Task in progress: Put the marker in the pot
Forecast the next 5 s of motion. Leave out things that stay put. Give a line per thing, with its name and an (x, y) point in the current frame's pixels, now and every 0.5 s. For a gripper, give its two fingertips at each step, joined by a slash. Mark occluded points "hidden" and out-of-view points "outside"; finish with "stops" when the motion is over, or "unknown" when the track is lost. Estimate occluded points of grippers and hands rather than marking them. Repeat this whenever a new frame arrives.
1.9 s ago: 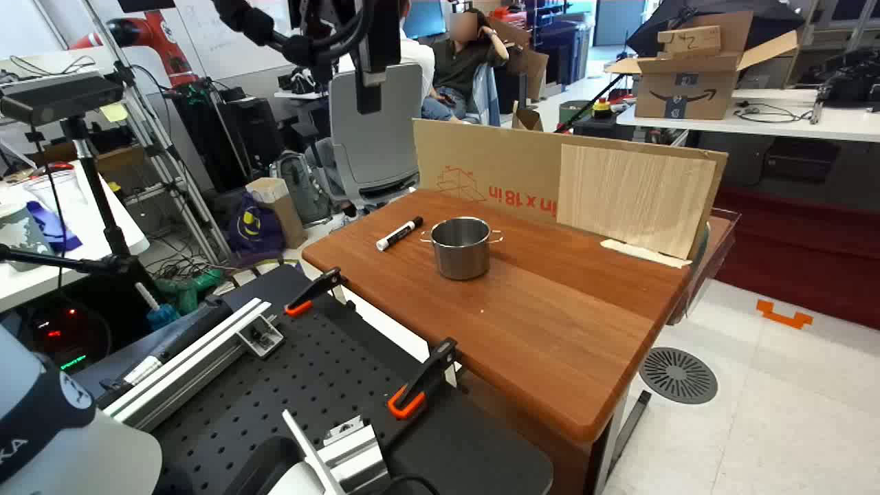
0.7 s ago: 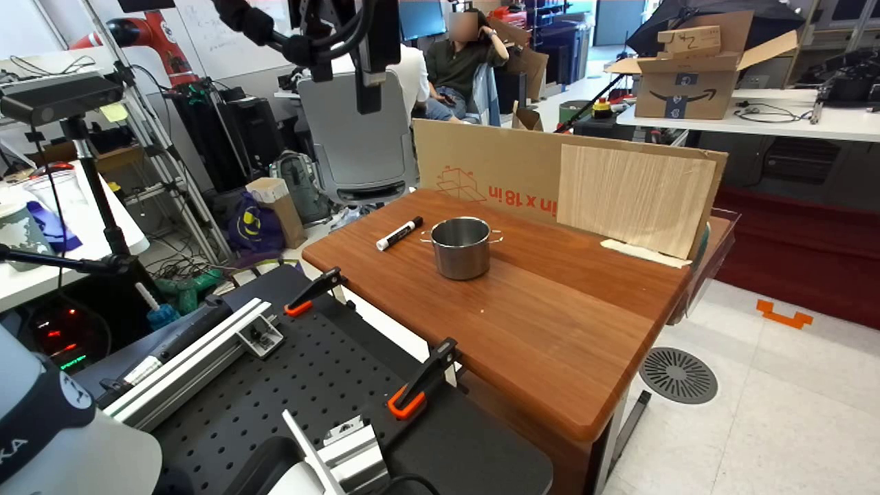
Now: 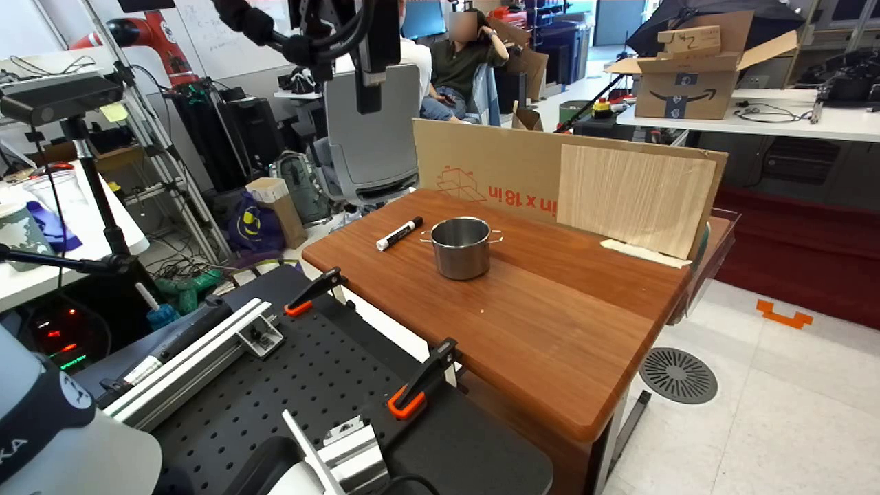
black and white marker: (400, 234) (400, 234) (400, 234) (400, 234) (400, 234) (400, 234) (400, 234) (400, 234) (400, 233) (400, 226) (406, 194)
gripper: (370, 111)/(326, 83) (366, 116)/(322, 89) (354, 154)/(319, 129) (367, 174)/(338, 153) (391, 192)/(363, 177) (409, 202)/(381, 189) (419, 210)/(393, 198) (427, 220)/(402, 208) (420, 227)/(410, 222) (422, 222)/(417, 219) (428, 189)/(422, 187)

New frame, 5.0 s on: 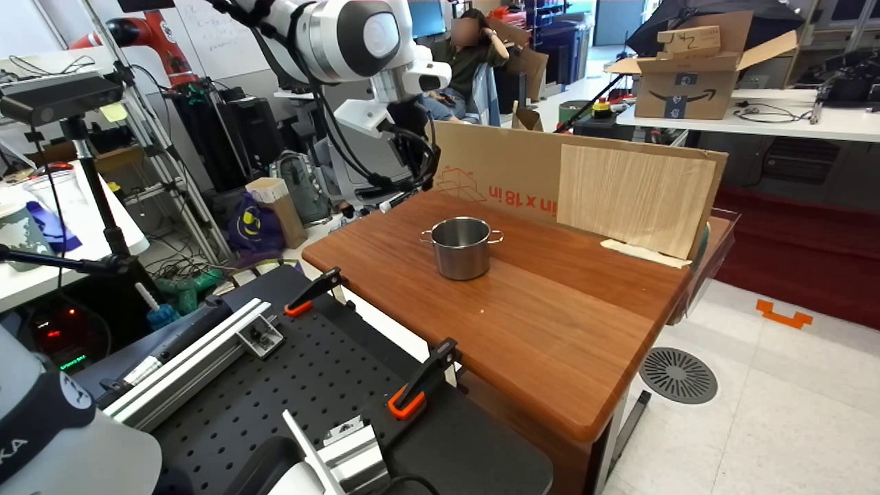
black and white marker: (406, 194) (425, 173) (440, 161) (450, 162) (456, 167) (459, 188) (467, 210) (470, 227) stops
gripper: (428, 189)/(422, 187) (438, 160)/(432, 157) (473, 140)/(466, 137) (481, 138)/(474, 135) (480, 149)/(473, 146) (484, 169)/(477, 166) (491, 198)/(484, 194) (493, 218)/(485, 214) (494, 224)/(471, 211) (493, 225)/(464, 209) (485, 200)/(457, 184)

